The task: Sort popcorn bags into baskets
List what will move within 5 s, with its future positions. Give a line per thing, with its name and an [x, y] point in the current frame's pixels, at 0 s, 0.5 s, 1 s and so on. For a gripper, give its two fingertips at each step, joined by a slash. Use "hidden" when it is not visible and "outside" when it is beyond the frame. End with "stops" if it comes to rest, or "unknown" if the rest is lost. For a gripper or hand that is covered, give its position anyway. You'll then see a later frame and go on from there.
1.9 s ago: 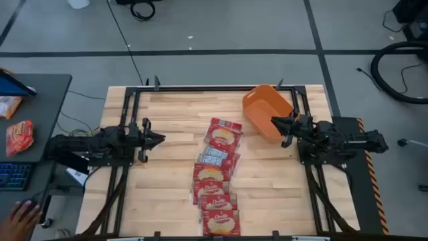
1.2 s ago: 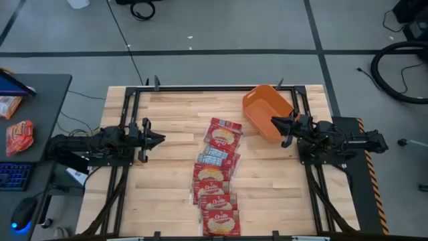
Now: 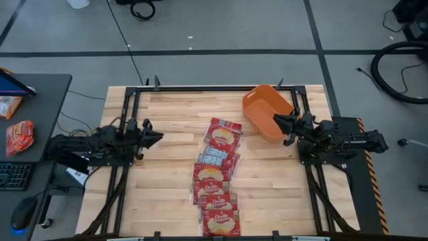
robot's left gripper: [163, 134]/[163, 136] [160, 132]/[160, 134] [157, 141]/[156, 143] [171, 139]/[169, 147] [177, 143]/[175, 151] [178, 151]/[175, 160] [178, 148]/[176, 158] stops
robot's right gripper: [273, 117]/[274, 114] [277, 117]/[276, 116] [263, 127]/[263, 124] [244, 144]/[244, 141] [231, 159]/[232, 152] [225, 152]/[228, 145] [223, 136]/[227, 129] [225, 138]/[228, 131] [225, 135]/[228, 129] [222, 140]/[225, 134] [222, 139]/[223, 136]

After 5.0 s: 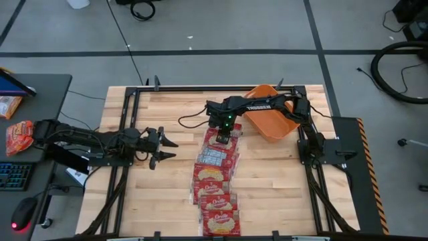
red popcorn bag with logo: [221, 141] [221, 141] [224, 136] [229, 129] [241, 120] [257, 114] [263, 115] [267, 116] [267, 119] [267, 123] [267, 125]
robot's left gripper: [179, 147]/[177, 155] [179, 147]/[177, 155] [179, 147]/[177, 155] [179, 146]/[177, 155] [179, 140]/[178, 150] [178, 137]/[177, 147] [178, 138]/[178, 147] [179, 138]/[178, 148] [179, 138]/[178, 148] [179, 136]/[178, 145] [178, 135]/[178, 144]
robot's right gripper: [222, 139]/[223, 136] [224, 139]/[224, 139] [225, 133]/[225, 133] [231, 123]/[231, 123] [243, 114]/[243, 114] [262, 109]/[262, 109] [264, 113]/[264, 113] [269, 114]/[269, 114] [269, 120]/[272, 118] [242, 117]/[244, 113] [221, 128]/[223, 124]

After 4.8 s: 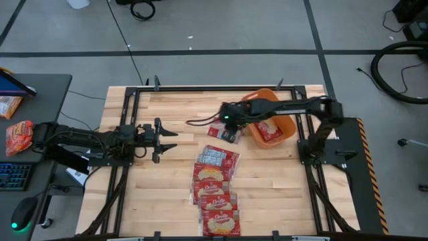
robot's right gripper: [226, 128]/[228, 124] [226, 123]/[229, 117] [228, 121]/[231, 116] [234, 121]/[236, 115] [221, 139]/[222, 131] [224, 141]/[226, 132] [226, 137]/[227, 133] [224, 137]/[224, 137] [222, 136]/[222, 136] [222, 134]/[224, 128] [226, 131]/[227, 125]

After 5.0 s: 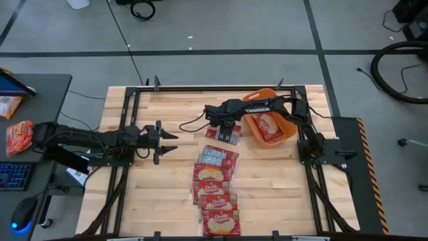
robot's left gripper: [179, 138]/[179, 147] [179, 138]/[179, 147] [179, 138]/[179, 147] [179, 138]/[179, 147] [179, 138]/[178, 147] [179, 138]/[178, 147] [179, 138]/[179, 147] [178, 138]/[179, 146] [184, 144]/[184, 152] [190, 159]/[190, 166] [193, 168]/[192, 175]
robot's right gripper: [226, 131]/[227, 125] [226, 130]/[226, 130] [222, 125]/[223, 122] [221, 126]/[224, 119] [223, 126]/[224, 125] [225, 122]/[225, 122] [234, 115]/[234, 115] [231, 132]/[231, 128] [227, 153]/[227, 147] [233, 176]/[235, 171] [233, 177]/[234, 172]

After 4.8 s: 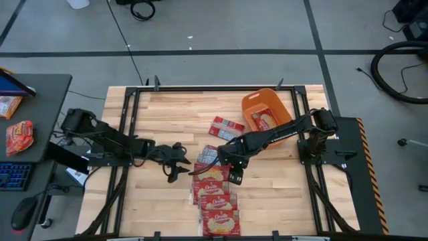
red popcorn bag with logo: [211, 175] [211, 174] [210, 174] [210, 172] [211, 171] [213, 165] [215, 156] [217, 149] [220, 146] [227, 140] [240, 133]
robot's left gripper: [191, 165]/[191, 172] [194, 169]/[193, 176] [196, 167]/[196, 174] [197, 165]/[197, 172] [197, 166]/[197, 167] [203, 160]/[202, 161] [211, 151]/[210, 152] [212, 146]/[212, 148] [215, 144]/[215, 146] [211, 140]/[210, 147] [202, 141]/[201, 150]
robot's right gripper: [234, 177]/[235, 171] [227, 179]/[229, 174] [220, 174]/[221, 170] [220, 172]/[220, 171] [219, 169]/[219, 168] [218, 158]/[219, 151] [224, 156]/[226, 147] [223, 152]/[225, 143] [225, 152]/[225, 147] [232, 149]/[232, 147] [254, 117]/[255, 116]

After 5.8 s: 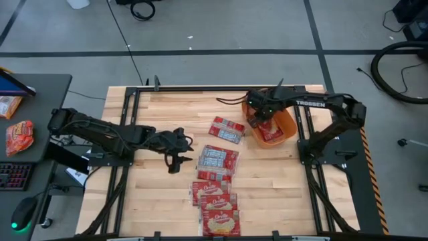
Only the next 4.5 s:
red popcorn bag with blue label: [215, 169] [215, 169] [215, 169] [215, 169] [215, 170] [215, 169] [215, 166] [218, 161] [218, 159] [221, 160]
robot's left gripper: [194, 151]/[193, 159] [193, 153]/[192, 162] [196, 158]/[196, 166] [196, 164]/[196, 170] [200, 169]/[199, 175] [201, 168]/[201, 171] [202, 168]/[202, 169] [205, 163]/[205, 163] [205, 162]/[205, 163] [203, 157]/[202, 163]
robot's right gripper: [260, 118]/[263, 116] [256, 117]/[260, 113] [234, 143]/[236, 137] [232, 168]/[233, 161] [227, 172]/[228, 165] [228, 170]/[229, 163] [221, 161]/[222, 153] [218, 164]/[219, 155] [220, 163]/[220, 160] [226, 154]/[226, 152]

